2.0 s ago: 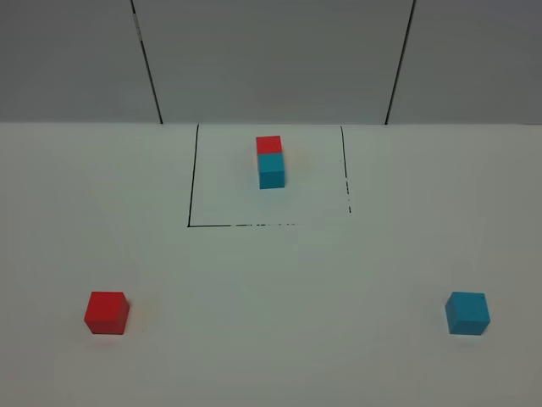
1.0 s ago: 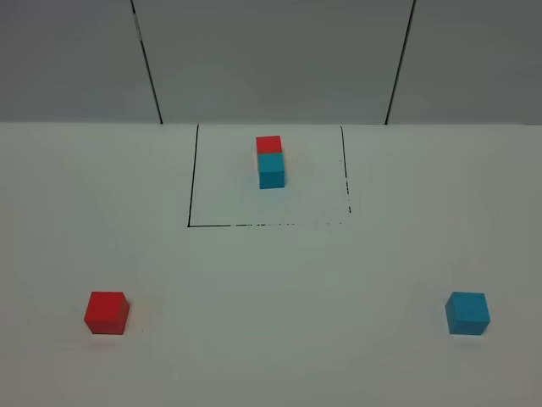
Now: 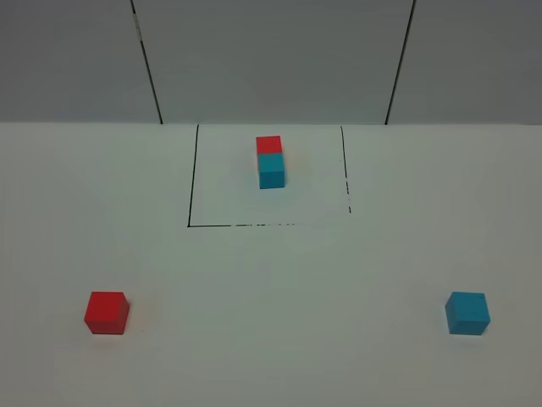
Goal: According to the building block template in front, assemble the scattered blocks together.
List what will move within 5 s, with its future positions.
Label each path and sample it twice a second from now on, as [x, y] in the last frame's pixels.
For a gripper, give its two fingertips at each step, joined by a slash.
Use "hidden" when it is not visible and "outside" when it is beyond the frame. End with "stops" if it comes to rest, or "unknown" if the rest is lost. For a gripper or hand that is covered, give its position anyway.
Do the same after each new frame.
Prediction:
red cube: [107, 313] [107, 313] [107, 313] [107, 313] [107, 313] [108, 313] [111, 312] [112, 311] [118, 294] [200, 192] [240, 223]
left gripper: outside outside [36, 287]/[0, 290] [86, 303]/[13, 307] [118, 314]/[52, 320] [139, 331]/[76, 333] [143, 333]/[85, 334] [135, 329]/[91, 331] [135, 311]/[99, 309] [209, 220]/[187, 201] [242, 253]/[233, 227]

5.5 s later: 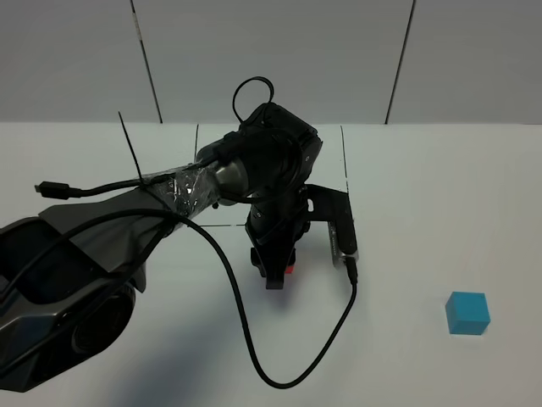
red cube: [279, 254] [282, 267] [284, 275] stops
left gripper: [274, 284]/[276, 251] [275, 295]/[278, 263] [277, 303]/[279, 268] [280, 310]/[283, 255] [253, 271]/[247, 220] [164, 238]/[137, 205] [76, 205]/[26, 190] outside outside outside outside

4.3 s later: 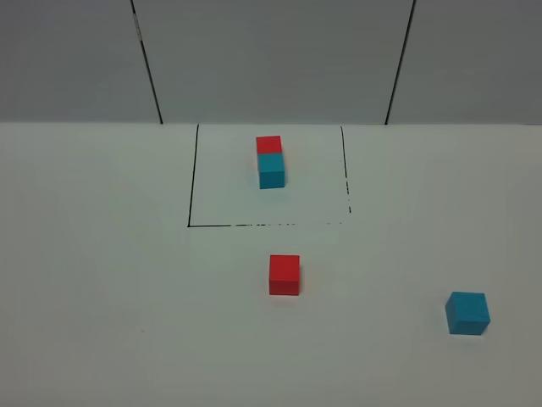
blue cube: [467, 313] [467, 313] [467, 313] [467, 313] [467, 313] [467, 313] [467, 313] [467, 313] [467, 313] [465, 309] [461, 302]
right gripper: outside outside outside outside outside outside [447, 301]/[532, 306] [437, 312]/[518, 315] [427, 322]/[505, 324] [430, 325]/[493, 324] [443, 323]/[482, 317]

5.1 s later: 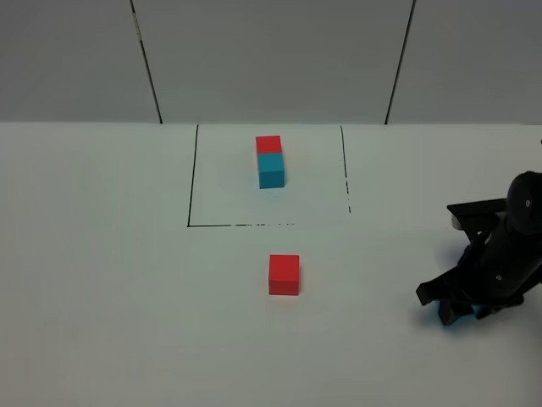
blue cube: [461, 301] [408, 272] [365, 263] [345, 275] [339, 274] [332, 274] [317, 275] [313, 275] stops
right gripper: [445, 322]/[480, 316] [411, 301]/[424, 277] [378, 294]/[376, 260] [360, 303]/[356, 270] [357, 303]/[352, 270] [350, 305]/[345, 271] [336, 307]/[333, 273] [332, 308]/[329, 273] [324, 306]/[323, 257] [322, 245]/[335, 215] [387, 177]/[404, 177]

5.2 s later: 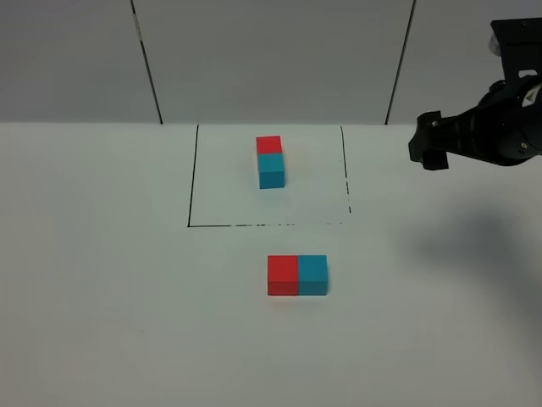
red cube: [283, 276] [283, 276] [283, 276] [283, 276] [283, 276] [283, 276] [278, 271] [268, 250] [271, 251] [276, 259] [279, 263]
blue cube: [313, 275] [313, 275] [313, 275] [313, 275] [313, 275] [313, 275] [308, 276] [292, 270] [280, 275] [277, 285] [281, 288]
right gripper: [415, 158]/[433, 166] [401, 207]/[378, 177] [340, 272]/[335, 223] [307, 300]/[308, 243] [302, 315]/[303, 257] [301, 317]/[301, 263] [288, 308]/[295, 269] [253, 281]/[282, 257] [254, 273]/[290, 264] [257, 277]/[296, 273] [261, 281]/[299, 276]

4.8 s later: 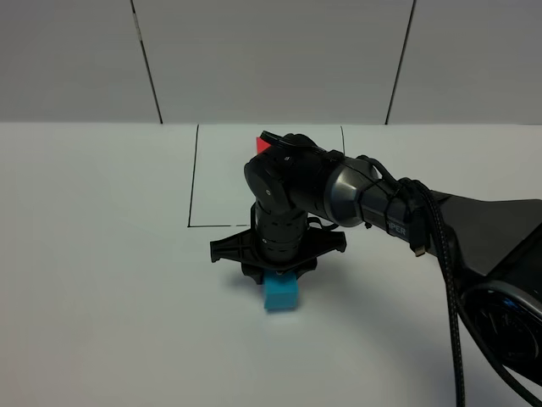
right gripper: [260, 282]/[298, 276] [262, 280]/[300, 275] [262, 282]/[300, 278] [243, 279]/[307, 276] [294, 213]/[374, 220] [412, 138]/[473, 155] [539, 149]/[540, 165] outside outside outside outside

